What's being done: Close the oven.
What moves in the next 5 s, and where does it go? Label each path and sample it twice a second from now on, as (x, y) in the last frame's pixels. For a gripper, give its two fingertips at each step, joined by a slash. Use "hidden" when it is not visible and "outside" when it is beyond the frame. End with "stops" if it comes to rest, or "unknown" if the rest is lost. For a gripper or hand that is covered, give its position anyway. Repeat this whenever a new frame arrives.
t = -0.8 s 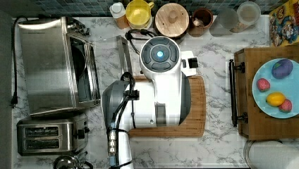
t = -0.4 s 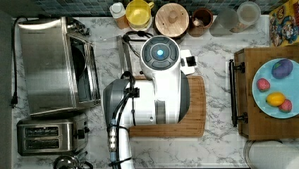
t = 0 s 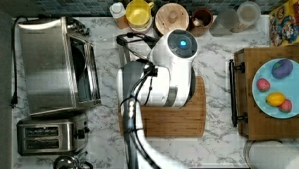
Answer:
gripper: (150, 73)/(146, 72) (146, 69)/(143, 69) (148, 68)/(145, 67) (145, 59)/(141, 58) (136, 58)/(133, 58) (146, 64)/(143, 64) (146, 68)/(143, 68) (138, 67)/(135, 67) (135, 67)/(132, 68) (134, 70)/(131, 70) (134, 75)/(131, 75)

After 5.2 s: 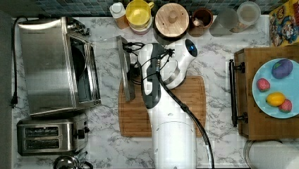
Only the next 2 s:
glass oven door with metal handle: (112, 70) (110, 70) (105, 70) (105, 70) (112, 70)
gripper: (134, 74)/(131, 74) (133, 74)/(130, 73) (116, 74)/(112, 74) (76, 60)/(72, 61) (41, 77)/(37, 79)

